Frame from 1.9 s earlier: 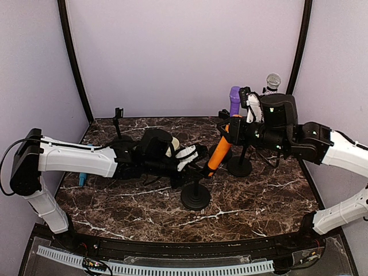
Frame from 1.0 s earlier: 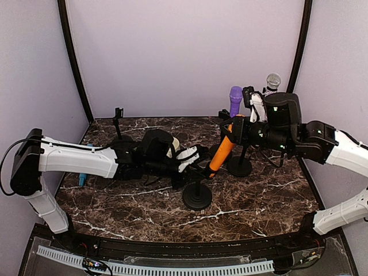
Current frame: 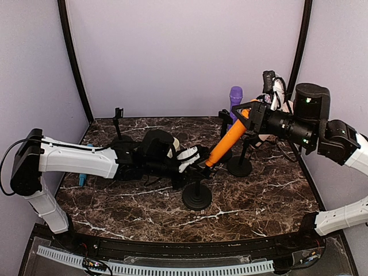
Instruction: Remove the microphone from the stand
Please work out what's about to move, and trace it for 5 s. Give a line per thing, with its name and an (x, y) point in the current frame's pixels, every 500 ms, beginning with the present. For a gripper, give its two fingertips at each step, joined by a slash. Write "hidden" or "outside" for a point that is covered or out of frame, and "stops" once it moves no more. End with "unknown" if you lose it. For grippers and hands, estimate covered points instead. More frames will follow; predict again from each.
orange microphone: (232, 132) (236, 130) (237, 130) (232, 137) (229, 141) (226, 143) (225, 144) (217, 149) (210, 153) (206, 154) (199, 157)
black microphone stand: (198, 186) (197, 186) (154, 179) (135, 157) (135, 142) (143, 131) (143, 131) (143, 131) (143, 131) hidden hidden
robot's left gripper: (200, 171)/(202, 177) (198, 170)/(200, 176) (154, 161)/(157, 165) (126, 141)/(131, 144) (133, 119)/(137, 121) (138, 116)/(143, 117) (135, 114)/(146, 117) (133, 97)/(148, 105) (195, 144)/(201, 160) (209, 158)/(213, 167) (211, 160)/(213, 165)
robot's right gripper: (234, 108)/(243, 109) (239, 105)/(248, 106) (238, 107)/(247, 108) (232, 115)/(241, 116) (228, 118)/(237, 119) (226, 120)/(235, 121) (226, 120)/(235, 121) (222, 122)/(231, 122) (209, 128)/(216, 128) (205, 130)/(211, 130) (204, 131)/(209, 130)

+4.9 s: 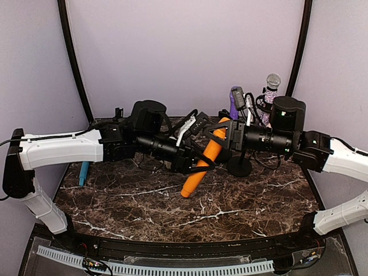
orange microphone: (206, 156) (180, 160) (143, 159) (98, 151) (95, 154) (96, 158) (97, 160) stops
robot's left gripper: (211, 160)/(213, 165) (205, 160)/(208, 165) (139, 157)/(144, 158) (96, 154)/(102, 152) (94, 156)/(101, 155) (94, 159)/(101, 159) (94, 161)/(102, 160) (88, 141)/(100, 139) (99, 126)/(111, 128) (102, 132)/(113, 135) (102, 131)/(113, 134)
robot's right gripper: (204, 131)/(209, 130) (210, 124)/(223, 124) (226, 123)/(243, 126) (233, 124)/(250, 128) (240, 125)/(256, 131) (234, 131)/(251, 135) (233, 131)/(250, 135) (248, 116)/(267, 122) (233, 113)/(255, 115) (228, 115)/(247, 112) (227, 119)/(243, 115)

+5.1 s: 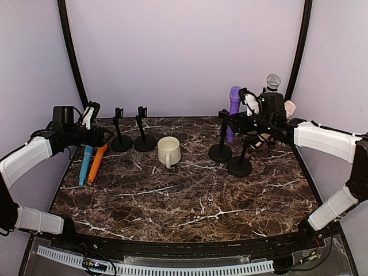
purple microphone: (233, 113) (232, 112) (232, 111) (233, 113) (232, 116) (213, 132) (202, 144) (198, 151) stops
black microphone stand with side clip: (222, 138) (222, 138) (221, 137) (220, 139) (216, 146) (201, 167) (189, 179) (187, 182) stops
robot's left gripper: (102, 131)/(113, 134) (103, 132)/(114, 135) (103, 133)/(114, 136) (103, 133)/(114, 136) (104, 133)/(114, 136) (116, 137)/(125, 142) (156, 150)/(161, 163) (172, 147)/(176, 161) (170, 142)/(176, 156) (153, 132)/(164, 142) (150, 135)/(162, 144)
robot's right gripper: (226, 120)/(242, 115) (224, 122)/(239, 117) (226, 120)/(238, 117) (228, 121)/(236, 118) (227, 124)/(235, 122) (209, 142)/(217, 138) (198, 158)/(205, 152) (197, 160)/(213, 148) (204, 135)/(224, 127) (186, 126)/(215, 123) (189, 132)/(211, 128)

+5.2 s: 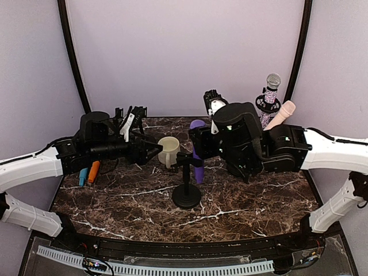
purple microphone: (198, 150) (200, 151) (197, 153) (200, 155) (215, 167) (246, 194) (236, 212) (228, 222) (228, 224) (230, 221) (231, 216)
robot's left gripper: (150, 139)/(162, 148) (169, 152)/(177, 167) (175, 159)/(184, 176) (181, 163)/(186, 173) (181, 163)/(185, 171) (181, 162)/(186, 173) (181, 162)/(187, 176) (174, 177)/(182, 192) (179, 175)/(189, 189) (180, 173)/(190, 184) (184, 173)/(189, 177)
robot's right gripper: (190, 132)/(206, 129) (194, 133)/(206, 128) (191, 137)/(203, 130) (189, 137)/(203, 129) (183, 136)/(202, 128) (205, 135)/(230, 134) (228, 174)/(251, 174) (219, 219)/(238, 209) (219, 227)/(232, 219) (222, 221)/(230, 218) (224, 216)/(232, 213)

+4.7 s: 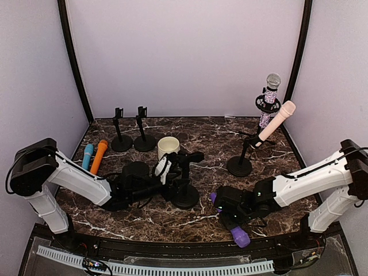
purple microphone: (230, 220) (232, 215) (234, 208) (234, 205) (231, 199) (226, 187) (216, 172) (195, 160) (191, 162) (184, 163) (145, 157)
black microphone stand with side clip: (185, 181) (183, 177) (142, 152) (134, 144) (135, 140) (137, 139) stops
robot's left gripper: (181, 173)/(189, 181) (183, 172)/(187, 176) (139, 148)/(144, 151) (129, 141)/(134, 143) (135, 133)/(140, 134) (129, 130)/(145, 133) (138, 119)/(154, 123) (178, 140)/(189, 139) (187, 137)/(192, 135) (188, 138)/(192, 137) (140, 126)/(145, 125)
robot's right gripper: (223, 220)/(230, 217) (225, 214)/(233, 211) (227, 206)/(235, 204) (226, 203)/(234, 201) (226, 203)/(234, 201) (223, 195)/(230, 194) (210, 170)/(217, 168) (186, 161)/(193, 158) (182, 163)/(188, 160) (179, 164)/(194, 158) (191, 154)/(212, 147)

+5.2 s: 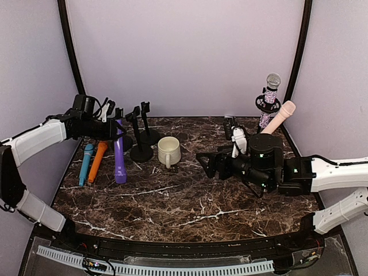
purple microphone: (120, 152) (106, 156) (109, 160) stops
robot's left gripper: (121, 134)/(127, 133) (110, 139)/(115, 139) (111, 142)/(117, 142) (109, 141)/(118, 141) (97, 130)/(109, 130) (89, 113)/(102, 115) (88, 116)/(101, 118) (90, 116)/(104, 119) (91, 117)/(106, 121) (93, 118)/(107, 122) (112, 122)/(125, 130)
robot's right gripper: (198, 155)/(219, 148) (209, 149)/(230, 145) (214, 151)/(235, 148) (221, 149)/(242, 148) (244, 143)/(267, 144) (262, 134)/(285, 140) (266, 120)/(284, 128) (265, 123)/(280, 129) (267, 124)/(276, 128) (269, 128)/(274, 130) (264, 134)/(267, 135)

